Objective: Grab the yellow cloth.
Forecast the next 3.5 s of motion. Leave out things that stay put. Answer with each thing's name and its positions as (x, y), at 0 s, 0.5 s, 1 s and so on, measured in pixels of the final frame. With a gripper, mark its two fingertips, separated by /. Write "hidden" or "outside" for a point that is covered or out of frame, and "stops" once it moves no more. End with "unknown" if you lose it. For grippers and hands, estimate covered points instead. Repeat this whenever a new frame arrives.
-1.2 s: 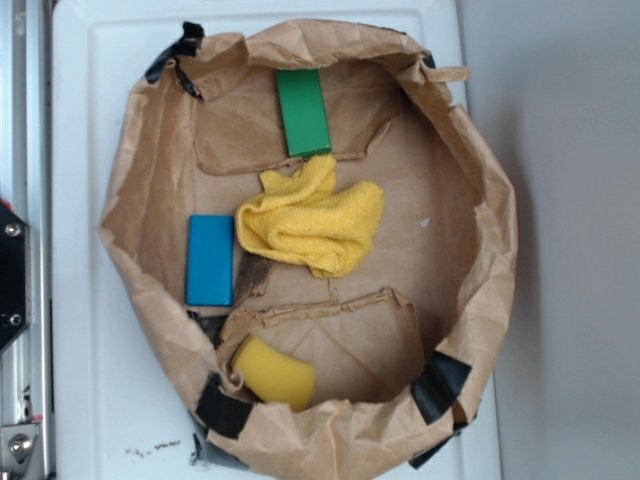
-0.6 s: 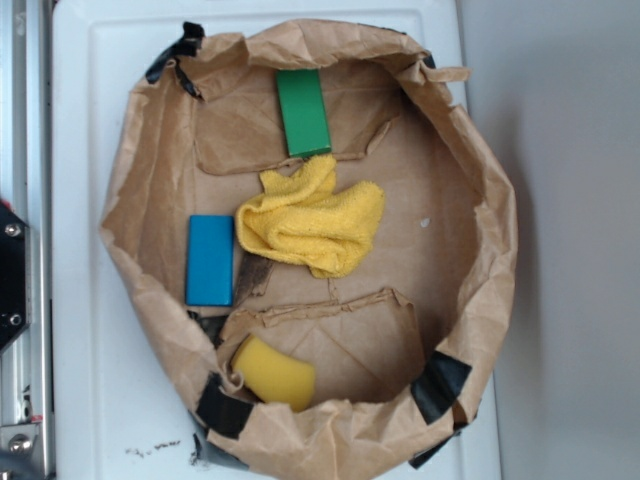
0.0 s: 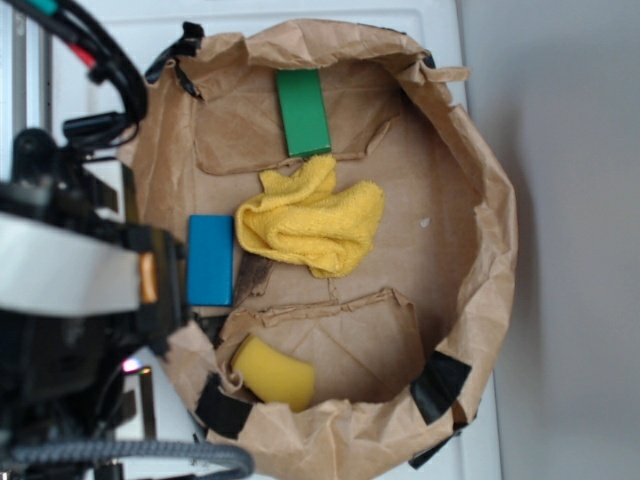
yellow cloth: (311, 220) (311, 220) (311, 220) (311, 220) (316, 223) (325, 229) (326, 255) (342, 318)
robot's right gripper: (128, 253)/(141, 412) (131, 253)/(146, 411) (278, 255)/(330, 368) (314, 195)/(357, 286) (270, 209)/(298, 295) (294, 230)/(317, 280) (275, 266)/(298, 314) (290, 339)/(316, 394)

